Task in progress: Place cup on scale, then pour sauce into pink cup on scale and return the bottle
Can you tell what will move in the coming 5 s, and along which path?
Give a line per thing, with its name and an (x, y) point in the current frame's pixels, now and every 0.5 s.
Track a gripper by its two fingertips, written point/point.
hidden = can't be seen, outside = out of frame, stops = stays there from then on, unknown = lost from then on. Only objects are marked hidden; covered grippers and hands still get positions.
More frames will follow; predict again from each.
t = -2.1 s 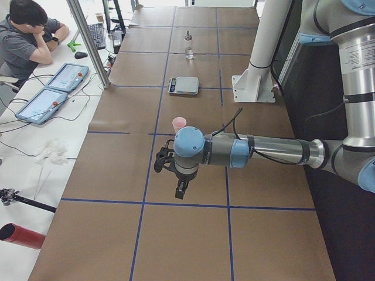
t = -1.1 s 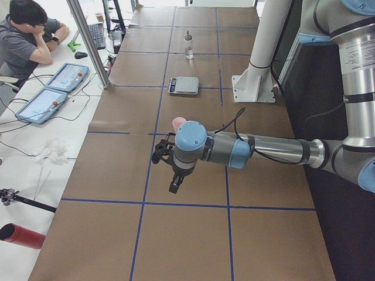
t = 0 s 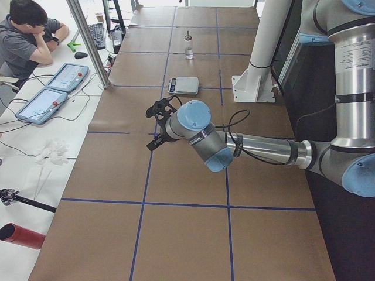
pink cup: hidden hidden hidden (179, 126) (179, 126) (179, 126) (178, 120) (176, 113) (175, 105) (177, 92) (180, 79)
robot's left gripper: (152, 146)/(169, 133) (162, 130)/(174, 115) (165, 128)/(171, 113) (177, 129)/(178, 121) (180, 133)/(180, 125) (179, 132)/(179, 125) (179, 131)/(179, 127) (178, 126)/(179, 126) (175, 109)/(175, 109) (184, 82)/(184, 82) (184, 75)/(184, 75)

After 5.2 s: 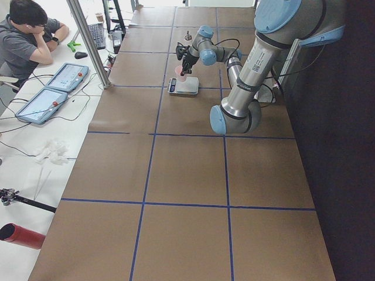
robot's left gripper: (182, 75)/(182, 75) (183, 78)/(183, 78) (185, 79)/(185, 77) (186, 78)/(186, 70) (183, 85)/(187, 75) (164, 106)/(173, 98) (147, 142)/(159, 132) (149, 175)/(162, 160) (174, 190)/(182, 171) (178, 188)/(182, 168) (177, 186)/(182, 166)
robot's right gripper: (184, 5)/outside (184, 5)/outside (184, 5)/outside (184, 5)/(182, 0) (183, 3)/outside (184, 6)/(183, 4) (191, 12)/(190, 11) (197, 19)/(196, 18) (201, 32)/(200, 28) (200, 44)/(199, 38) (195, 50)/(194, 45)

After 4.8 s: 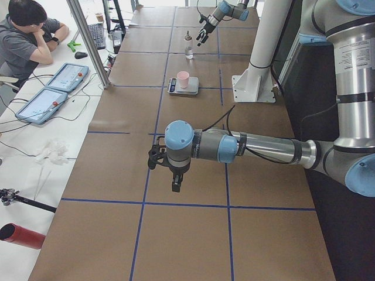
clear glass sauce bottle: (189, 46) (189, 46) (189, 46) (189, 46) (189, 46) (189, 46) (189, 46) (187, 46) (185, 46) (182, 46) (180, 47)
robot's right gripper: (197, 48)/(196, 43) (193, 53)/(192, 47) (191, 53)/(191, 47) (190, 53)/(190, 46) (189, 54)/(189, 47) (189, 54)/(188, 47) (188, 54)/(188, 48) (186, 53)/(186, 48) (185, 51)/(185, 46) (182, 53)/(180, 46) (177, 56)/(175, 48)

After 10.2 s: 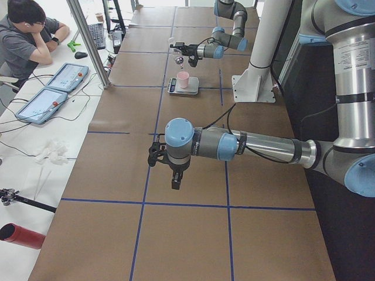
clear glass sauce bottle: (176, 52) (176, 52) (176, 53) (176, 50) (177, 46) (177, 42) (179, 40) (181, 38) (182, 39) (182, 41) (183, 42)
robot's right gripper: (174, 51)/(171, 47) (174, 52)/(171, 47) (173, 54)/(171, 47) (174, 59)/(172, 50) (176, 54)/(173, 45) (176, 51)/(174, 42) (178, 48)/(177, 41) (180, 46)/(179, 40) (182, 47)/(181, 42) (181, 51)/(181, 46) (181, 50)/(181, 45)

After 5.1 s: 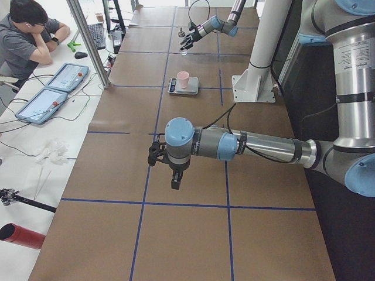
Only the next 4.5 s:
robot's right gripper: (181, 50)/(181, 46) (182, 51)/(181, 47) (182, 52)/(182, 47) (183, 52)/(182, 45) (184, 52)/(183, 45) (186, 53)/(185, 46) (190, 52)/(188, 45) (194, 46)/(192, 39) (189, 36)/(186, 29) (182, 17)/(179, 11)

